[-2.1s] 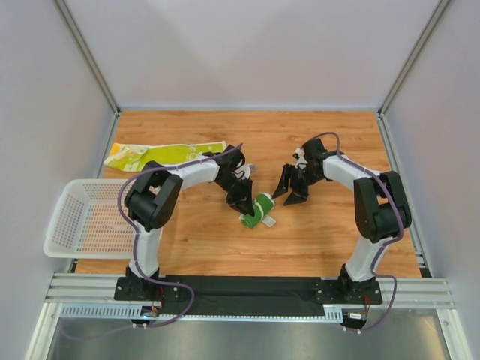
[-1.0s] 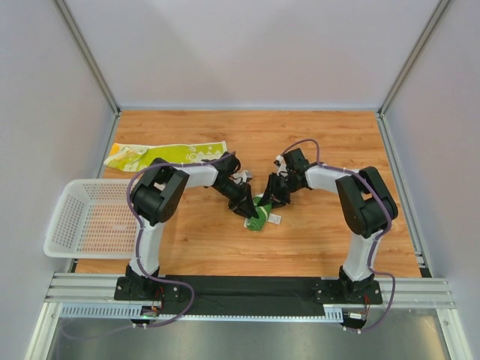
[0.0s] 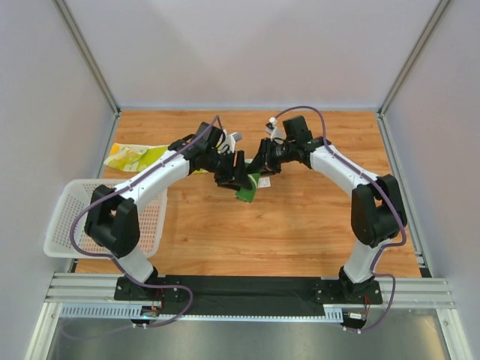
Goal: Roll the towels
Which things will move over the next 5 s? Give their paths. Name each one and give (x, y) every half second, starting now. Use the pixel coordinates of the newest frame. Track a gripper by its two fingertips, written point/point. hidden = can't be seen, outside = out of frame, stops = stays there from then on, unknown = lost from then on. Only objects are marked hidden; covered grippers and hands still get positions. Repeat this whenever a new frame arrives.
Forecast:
rolled dark green towel: (248, 184) (247, 181) (249, 183) (249, 186) (219, 189) (180, 191) (147, 202) (145, 209) (158, 194) (171, 186) (177, 197)
white plastic basket: (106, 218) (106, 218) (106, 218) (106, 218) (106, 218) (106, 218) (106, 218) (108, 216) (127, 201) (143, 190) (147, 189)
robot's left gripper: (242, 189)/(252, 188) (230, 181)/(247, 183) (234, 178)/(258, 188) (238, 186)/(258, 198) (238, 188)/(243, 191) (174, 183)/(180, 185) (130, 203)/(136, 204) (145, 211)/(151, 212) (156, 192)/(161, 194) (172, 184)/(176, 186) (175, 199)/(180, 200)
robot's right gripper: (245, 173)/(247, 175) (249, 171)/(251, 173) (254, 174)/(257, 176) (251, 174)/(254, 176) (247, 175)/(251, 179) (262, 154)/(274, 164) (266, 171)/(278, 180) (267, 176)/(279, 185) (268, 178)/(279, 187) (274, 175)/(285, 185) (273, 175)/(284, 185)

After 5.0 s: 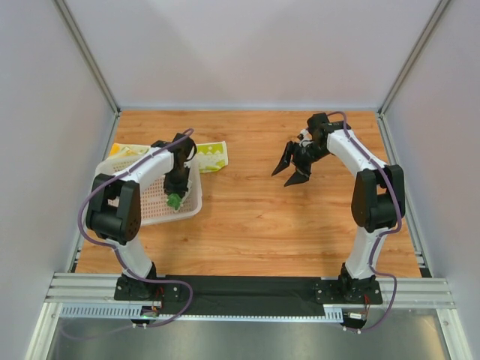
rolled dark green towel: (177, 197) (182, 199) (185, 200) (186, 199) (174, 199) (163, 199) stops
lime patterned towel: (168, 157) (169, 156) (169, 156) (169, 156) (169, 156) (169, 156) (169, 156) (168, 156) (168, 157) (171, 160) (192, 165)
white plastic basket: (147, 189) (155, 188) (158, 187) (158, 188) (145, 188) (133, 188) stops
robot's left gripper: (175, 199)/(180, 199) (173, 206)/(191, 206) (169, 200)/(193, 199) (162, 186)/(186, 185) (153, 177)/(179, 175) (149, 181)/(176, 178) (148, 185)/(175, 182) (145, 192)/(173, 189) (145, 195)/(173, 193) stops
robot's right gripper: (273, 176)/(284, 185) (273, 176)/(284, 186) (270, 178)/(281, 187) (262, 180)/(273, 187) (215, 197)/(227, 200) (187, 203)/(199, 206) (222, 159)/(234, 162) (218, 150)/(229, 155) (220, 160)/(229, 162) (227, 168)/(227, 168) (251, 178)/(251, 178)

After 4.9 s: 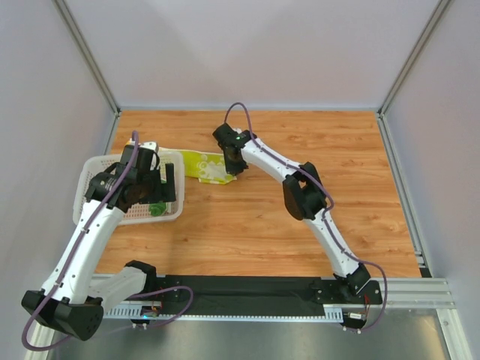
lime patterned towel: (179, 163) (255, 175) (276, 180) (279, 181) (279, 181) (279, 181) (279, 181) (273, 183) (263, 186) (260, 188) (256, 191)
robot's left gripper: (147, 197)/(174, 195) (159, 192)/(185, 191) (202, 172)/(223, 175) (220, 165)/(237, 170) (221, 159)/(239, 165) (224, 162)/(239, 167) (229, 166)/(230, 166) (225, 173)/(225, 173) (215, 176)/(215, 176) (213, 180)/(213, 180) (203, 182)/(211, 184)
robot's right gripper: (238, 174)/(238, 174) (322, 185)/(322, 185) (334, 180)/(344, 183) (335, 186)/(343, 188) (328, 179)/(335, 181) (319, 177)/(325, 178) (320, 182)/(325, 183) (313, 179)/(320, 179) (319, 170)/(327, 173) (311, 170)/(318, 172) (314, 178)/(322, 180)

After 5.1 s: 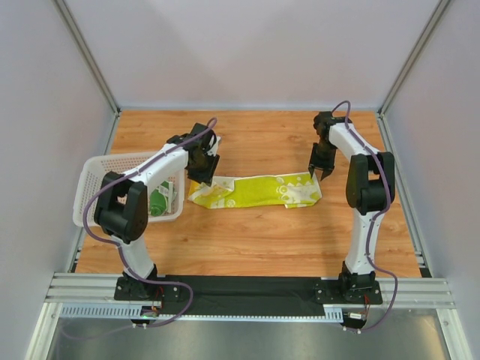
lime patterned towel: (256, 191) (256, 191) (255, 191) (253, 191) (253, 191) (253, 191) (253, 190) (254, 189) (254, 185) (254, 181) (265, 195)
robot's left gripper: (202, 183)/(211, 185) (206, 185)/(215, 187) (210, 187)/(210, 187) (204, 186)/(208, 187) (206, 190)/(206, 190) (207, 181)/(207, 181) (205, 177)/(205, 177) (204, 173)/(204, 173) (202, 176)/(202, 176) (200, 170)/(200, 170) (202, 179)/(202, 179)
robot's right gripper: (314, 178)/(322, 180) (315, 177)/(323, 178) (315, 177)/(323, 179) (316, 177)/(324, 178) (315, 178)/(323, 180) (304, 186)/(314, 188) (303, 185)/(315, 187) (305, 172)/(316, 174) (310, 176)/(310, 176) (313, 169)/(313, 169) (340, 178)/(340, 178)

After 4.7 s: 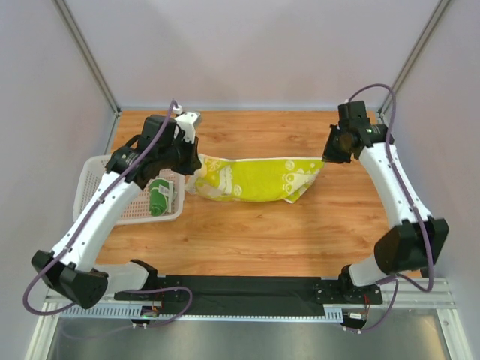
lime patterned towel: (253, 178) (276, 210) (274, 220) (273, 198) (273, 194) stops
robot's left gripper: (201, 165)/(201, 165) (203, 194)/(203, 194) (219, 190)/(219, 190) (217, 172)/(217, 172) (202, 152)/(219, 154) (206, 177)/(228, 181) (204, 211)/(222, 214) (200, 218)/(212, 220) (199, 218)/(211, 219) (204, 217)/(210, 217) (208, 217)/(208, 217)
robot's right gripper: (325, 160)/(325, 160) (362, 188)/(362, 188) (340, 183)/(340, 183) (327, 161)/(327, 161) (334, 158)/(344, 162) (340, 181)/(357, 189) (335, 200)/(346, 206) (327, 204)/(336, 209) (327, 204)/(336, 209) (327, 205)/(336, 209) (328, 208)/(340, 214)

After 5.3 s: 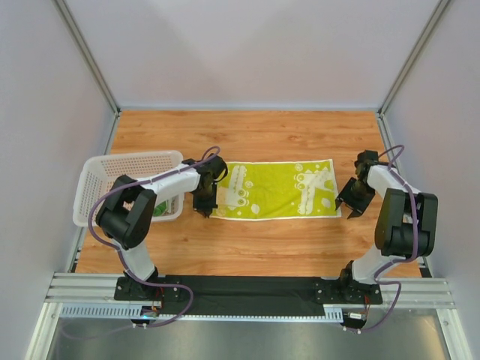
robot's left gripper: (208, 216)/(208, 216) (208, 214)/(208, 214) (209, 212)/(209, 212) (206, 216)/(206, 216) (208, 193)/(208, 193) (210, 183)/(210, 183) (207, 184)/(207, 184) (206, 182)/(206, 182) (201, 176)/(209, 174) (198, 167)/(207, 166) (217, 195)/(220, 195)
robot's right gripper: (337, 210)/(348, 217) (338, 216)/(342, 218) (341, 217)/(341, 217) (345, 220)/(345, 221) (345, 197)/(345, 197) (342, 181)/(343, 181) (339, 177)/(339, 177) (335, 174)/(335, 174) (333, 174)/(337, 177) (332, 161)/(343, 168) (285, 182)/(285, 182)

